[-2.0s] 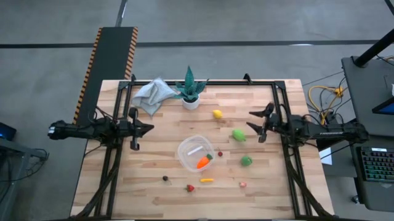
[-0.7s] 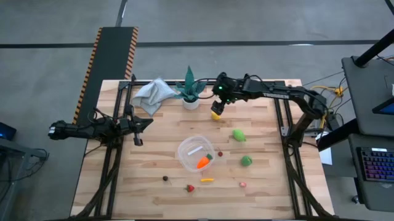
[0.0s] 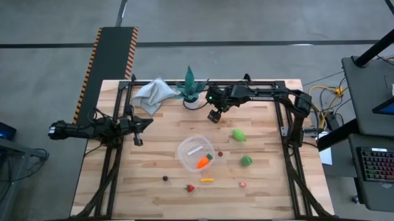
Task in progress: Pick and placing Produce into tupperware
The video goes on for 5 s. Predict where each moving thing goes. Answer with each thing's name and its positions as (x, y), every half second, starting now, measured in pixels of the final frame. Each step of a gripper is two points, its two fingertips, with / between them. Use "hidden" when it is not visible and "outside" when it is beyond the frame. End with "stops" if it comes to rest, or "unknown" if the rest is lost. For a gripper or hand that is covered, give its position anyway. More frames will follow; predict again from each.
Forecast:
yellow lemon: hidden (216, 114) (216, 114) hidden hidden hidden (201, 136) (196, 145) stops
robot's right gripper: (213, 115)/(219, 107) (214, 119)/(220, 110) (214, 117)/(219, 109) (215, 116)/(219, 110) (216, 116)/(219, 111) (210, 117)/(212, 111) (200, 136)/(202, 128) (195, 149)/(196, 141) (196, 151)/(197, 144) (195, 151)/(197, 143) (194, 147)/(195, 137)

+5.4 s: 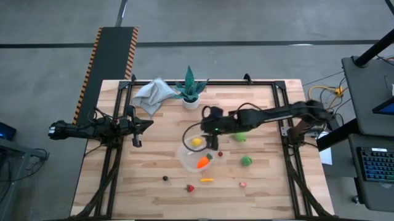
light green pear-shaped fruit: (239, 135) (239, 135) (239, 135) (239, 135) (239, 135) (239, 135) (239, 135) (239, 134) (239, 134) (233, 131) (218, 132)
robot's right gripper: (203, 134)/(204, 125) (228, 129)/(233, 118) (237, 133)/(245, 121) (235, 138)/(242, 127) (234, 136)/(241, 126) (235, 137)/(242, 128) (235, 136)/(241, 129) (236, 135)/(240, 130) (236, 135)/(240, 130) (229, 133)/(233, 127) (212, 135)/(215, 127)

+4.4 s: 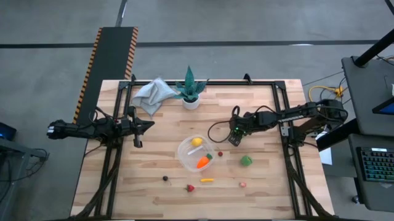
light green pear-shaped fruit: (236, 131) (222, 130) (205, 138) (198, 149) (195, 154) stops
robot's right gripper: (231, 134)/(235, 128) (216, 134)/(220, 127) (202, 144)/(204, 136) (196, 155)/(197, 147) (196, 156)/(197, 144) (210, 140)/(212, 128) (238, 144)/(237, 133) (252, 149)/(251, 140) (250, 163)/(246, 150) (249, 167)/(246, 152) (246, 169)/(244, 154)

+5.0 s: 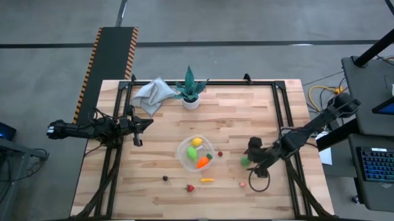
green bell pepper: (246, 161) (246, 161) (246, 161) (246, 161) (246, 161) (231, 154) (215, 148) (205, 145) hidden (204, 147) (204, 147)
robot's right gripper: (246, 169)/(244, 154) (244, 169)/(243, 154) (243, 168)/(242, 155) (243, 165)/(242, 158) (242, 165)/(242, 158) (231, 160)/(230, 152) (210, 154)/(208, 146) (204, 152)/(201, 145) (204, 151)/(200, 144) stops

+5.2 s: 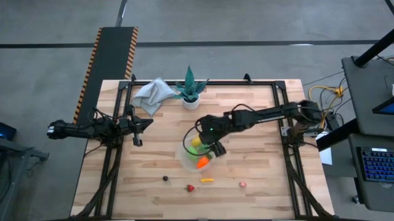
dark red cherry: hidden (220, 153) (220, 153) (220, 153) (220, 153) (220, 153) (219, 152) (208, 154) (201, 157) stops
robot's right gripper: (205, 148)/(201, 138) (221, 141)/(219, 131) (222, 144)/(221, 135) (219, 149)/(220, 141) (218, 152)/(218, 145) (218, 151)/(218, 149) (218, 151)/(218, 151) (209, 152)/(209, 152) (198, 157)/(198, 157) (199, 157)/(199, 156) (208, 147)/(207, 141)

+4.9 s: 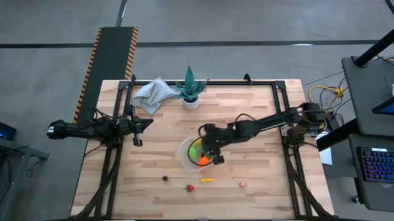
small pink fruit: (243, 184) (243, 184) (243, 184) (243, 184) hidden hidden hidden hidden (202, 159) hidden hidden
robot's right gripper: (203, 151)/(202, 146) (225, 159)/(224, 152) (240, 177)/(240, 166) (241, 189)/(242, 178) (241, 190)/(242, 180) (242, 186)/(242, 181) (230, 180)/(230, 178) (207, 163)/(207, 161) (201, 159)/(201, 157) (197, 157)/(197, 156) (196, 157)/(196, 152)

